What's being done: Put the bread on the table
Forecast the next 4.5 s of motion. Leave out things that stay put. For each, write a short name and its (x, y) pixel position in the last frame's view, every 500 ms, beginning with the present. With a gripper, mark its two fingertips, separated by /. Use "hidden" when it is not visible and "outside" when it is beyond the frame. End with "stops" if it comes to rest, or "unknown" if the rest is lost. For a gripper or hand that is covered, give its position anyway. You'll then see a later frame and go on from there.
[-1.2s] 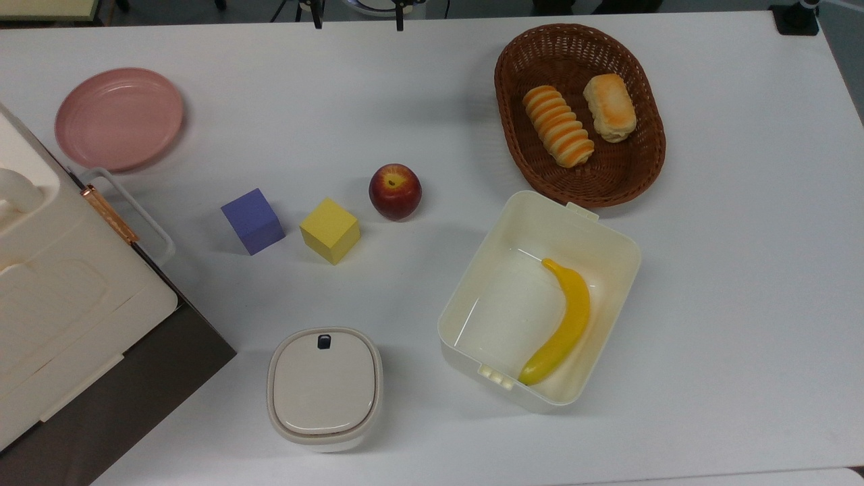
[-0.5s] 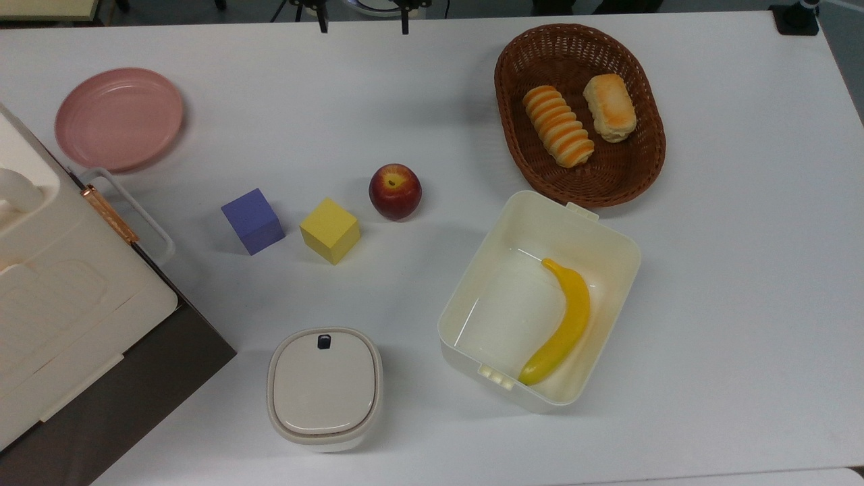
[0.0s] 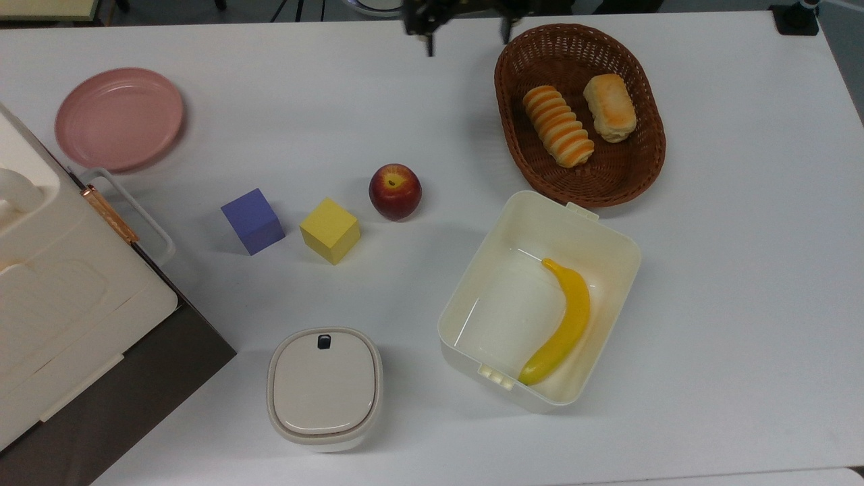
long striped bread roll: (558, 126) (558, 126) (558, 126) (557, 126) (556, 128) (549, 118) (531, 106) (398, 137) (341, 183) (343, 186)
gripper: (431, 50)/(500, 39) (511, 57)/(570, 37) (530, 106)/(580, 85) (543, 136)/(590, 117) (549, 139)/(573, 130) (574, 118)/(599, 110) (520, 114)/(550, 107) (382, 133)/(426, 125) (303, 117)/(373, 113) (270, 37)/(345, 39)

